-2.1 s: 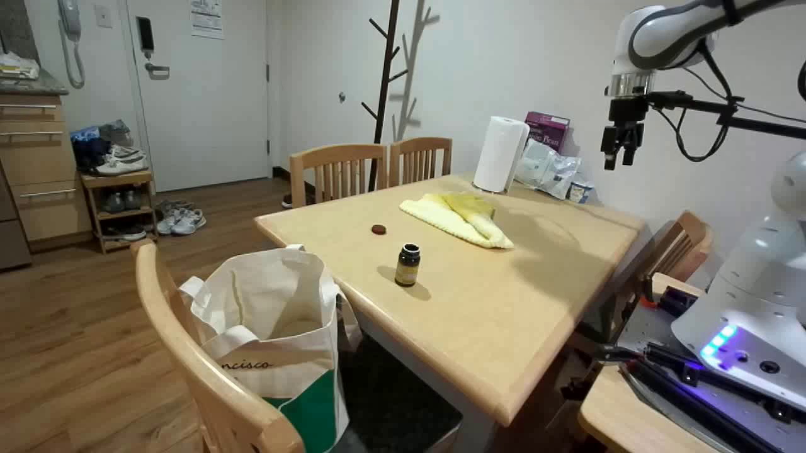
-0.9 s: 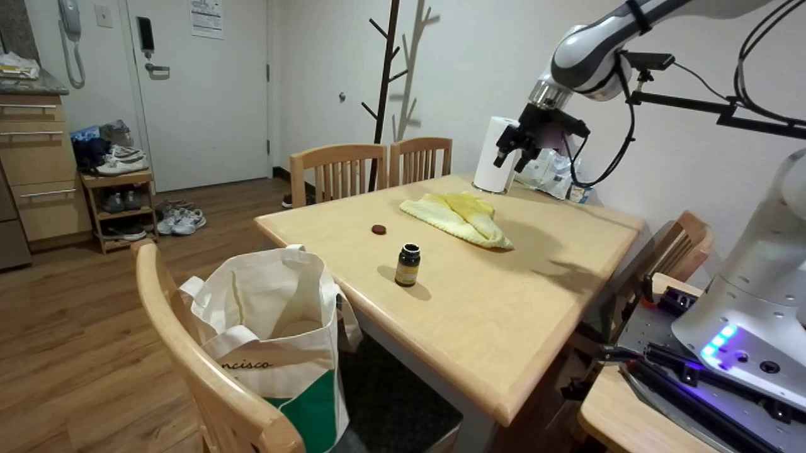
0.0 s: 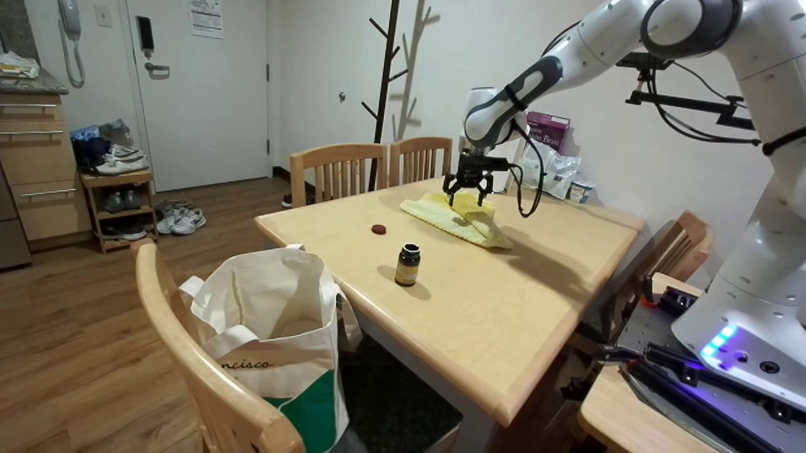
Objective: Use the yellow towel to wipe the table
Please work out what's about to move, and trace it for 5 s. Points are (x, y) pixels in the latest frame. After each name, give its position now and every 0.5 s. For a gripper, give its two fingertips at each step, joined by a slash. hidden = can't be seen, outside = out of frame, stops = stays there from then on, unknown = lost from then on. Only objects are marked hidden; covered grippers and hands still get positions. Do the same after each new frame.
yellow towel: (458, 218) (454, 218) (466, 220) (502, 222) (534, 230) (528, 233) (508, 230) (463, 220) (436, 220) (454, 232) (494, 231)
gripper: (479, 206)/(452, 205) (469, 220)/(445, 216) (476, 231)/(465, 228) (504, 234)/(502, 234) (533, 239)/(532, 238) (540, 232)/(539, 232) (516, 233)/(515, 233) (465, 208)/(465, 208) (432, 217)/(431, 217) (446, 238)/(446, 238) (498, 239)/(497, 239)

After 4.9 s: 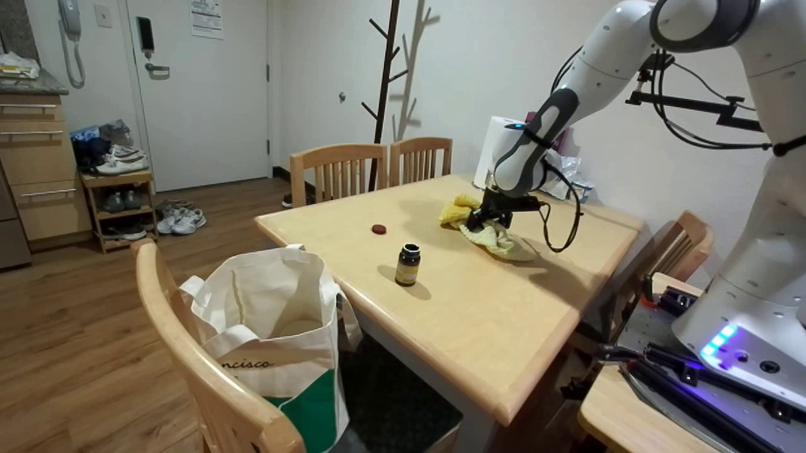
yellow towel: (484, 229) (523, 235) (523, 235) (471, 220) (444, 228) (460, 238) (488, 239) (518, 238) (555, 240) (538, 233) (499, 208)
gripper: (484, 236)/(484, 237) (526, 242)/(525, 242) (526, 237)/(525, 237) (475, 214)/(475, 214) (442, 219)/(441, 219) (457, 243)/(457, 243) (483, 249)/(482, 249) (521, 249)/(520, 249) (559, 249)/(558, 249) (544, 234)/(543, 234) (502, 197)/(501, 197)

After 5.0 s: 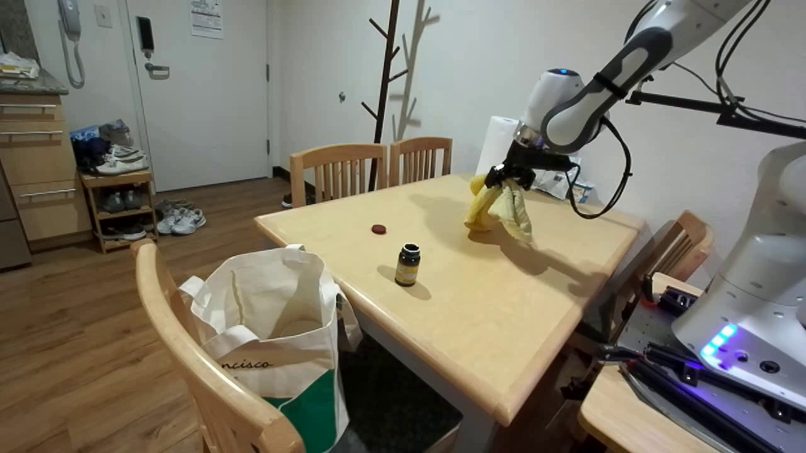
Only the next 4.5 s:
yellow towel: (499, 208) (473, 222) (483, 242) (511, 258) (533, 256) (554, 255) (558, 251) (542, 244) (535, 240) (535, 240)
gripper: (502, 197)/(501, 197) (470, 208)/(469, 208) (490, 239)/(489, 239) (522, 277)/(521, 278) (539, 274)/(538, 274) (569, 266)/(568, 266) (582, 265)/(576, 264) (548, 234)/(528, 227) (518, 205)/(490, 192) (511, 200)/(484, 192)

